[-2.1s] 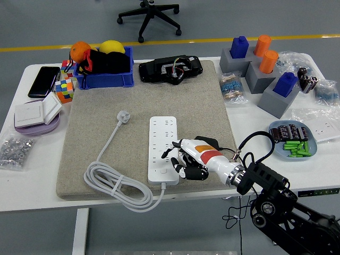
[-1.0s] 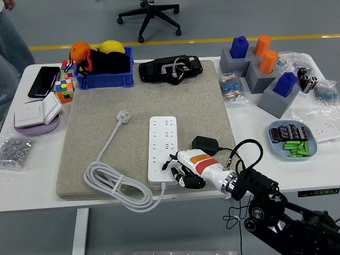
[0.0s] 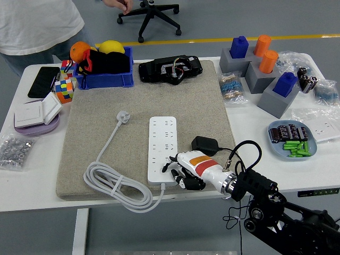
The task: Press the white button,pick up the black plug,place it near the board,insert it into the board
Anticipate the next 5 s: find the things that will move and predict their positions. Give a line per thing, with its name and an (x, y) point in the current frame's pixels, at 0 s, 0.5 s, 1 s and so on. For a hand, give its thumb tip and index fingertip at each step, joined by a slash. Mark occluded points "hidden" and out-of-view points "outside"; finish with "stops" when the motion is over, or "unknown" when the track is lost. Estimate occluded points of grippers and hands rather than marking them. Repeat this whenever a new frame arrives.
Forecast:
black power adapter plug: (205, 146) (205, 146) (205, 146) (205, 146) (205, 146) (205, 146) (205, 146) (205, 146) (203, 146) (195, 144) (180, 149)
white and black robot hand: (173, 171)/(163, 172) (170, 167)/(161, 168) (173, 169)/(164, 172) (174, 170)/(164, 172) (178, 143)/(168, 144) (197, 150)/(194, 133) (196, 161)/(197, 127) (200, 156)/(198, 131) (197, 153)/(193, 136) (188, 152)/(184, 135) (173, 158)/(169, 140)
human hand (with wristwatch) on the right: (125, 10)/(126, 13) (140, 83)/(160, 86) (144, 120)/(177, 120) (148, 124)/(177, 122) (148, 123)/(178, 123) (147, 123)/(178, 124) (147, 123)/(178, 124) (147, 123)/(178, 124) (147, 122)/(179, 123) (152, 104)/(179, 106) (168, 47)/(177, 46)
human hand (bare wrist) on the left: outside (17, 34)/(13, 40) (29, 25)/(25, 29) (21, 31)/(18, 35) (20, 31)/(16, 35) (20, 32)/(16, 36) (20, 33)/(17, 36) (21, 33)/(17, 37) (19, 33)/(16, 36) (20, 41)/(17, 47) (59, 78)/(62, 87)

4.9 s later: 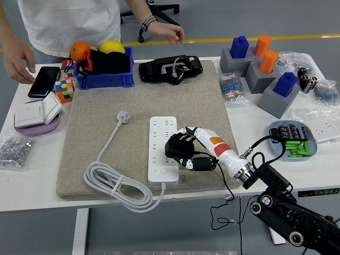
black power adapter plug: (181, 149) (176, 151) (177, 153) (177, 153) (177, 154) (176, 155) (173, 157) stops
white and black robot hand: (174, 157)/(170, 139) (169, 160)/(165, 141) (171, 161)/(166, 143) (171, 161)/(166, 143) (172, 162)/(167, 143) (170, 164)/(166, 146) (167, 165)/(163, 147) (167, 165)/(163, 148) (169, 165)/(164, 148) (167, 165)/(162, 148) (165, 176)/(160, 144)
human hand (with wristwatch) on the right: (171, 43)/(177, 43) (159, 62)/(175, 59) stops
human hand (bare wrist) on the left: (33, 72)/(34, 82) (162, 101)/(174, 110) (161, 102)/(176, 116) stops

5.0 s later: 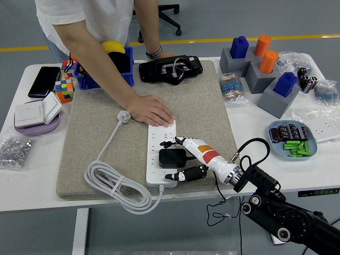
white and black robot hand: (165, 176)/(160, 144) (175, 165)/(173, 129) (201, 142)/(206, 107) (231, 132)/(243, 99) (250, 127)/(264, 95) (257, 125)/(272, 95) (261, 121)/(278, 93) (263, 120)/(280, 93) (265, 118)/(281, 92) (265, 119)/(281, 93) (263, 120)/(276, 96)
human hand (with wristwatch) on the right: (159, 62)/(175, 59) (159, 62)/(175, 59) (158, 57)/(172, 55) (128, 37)/(136, 34) (37, 25)/(45, 23) outside outside outside outside outside outside
human hand (bare wrist) on the left: (161, 101)/(175, 118) (160, 100)/(173, 115) (158, 96)/(169, 110) outside outside outside outside outside outside outside outside

